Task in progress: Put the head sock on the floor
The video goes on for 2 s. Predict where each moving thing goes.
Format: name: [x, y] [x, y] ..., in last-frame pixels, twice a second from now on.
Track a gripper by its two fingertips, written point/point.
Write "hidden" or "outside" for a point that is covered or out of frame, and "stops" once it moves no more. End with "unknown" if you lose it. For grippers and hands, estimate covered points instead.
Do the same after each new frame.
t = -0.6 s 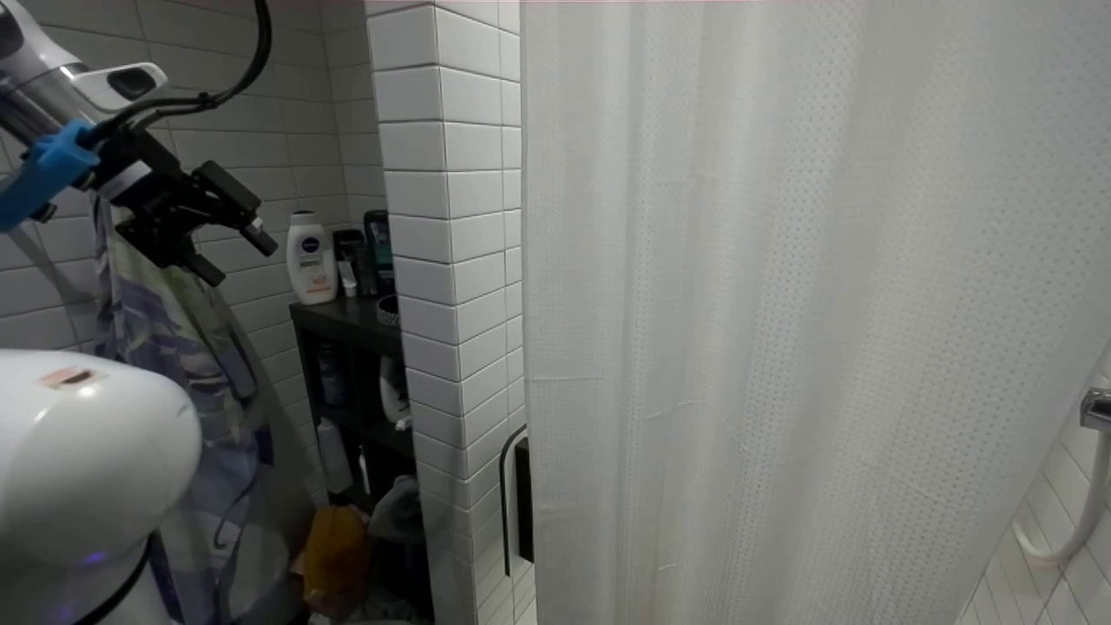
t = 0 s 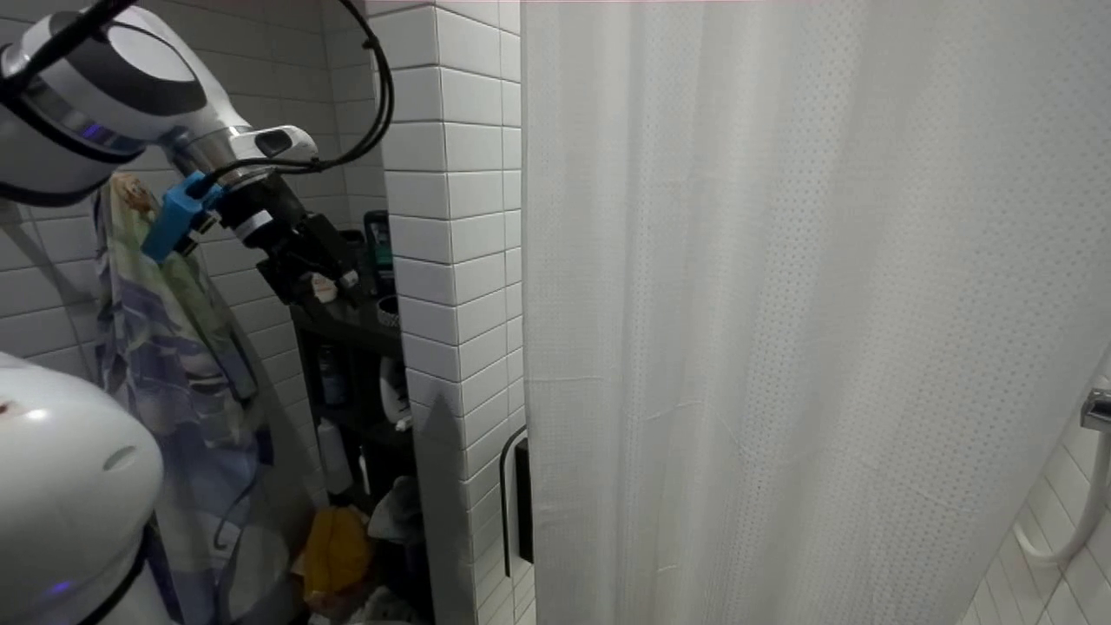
gripper: [361, 304]/[328, 324] [407, 360]/[378, 360] [423, 379]/[400, 362] [435, 352]/[411, 336] [435, 352]/[411, 336]

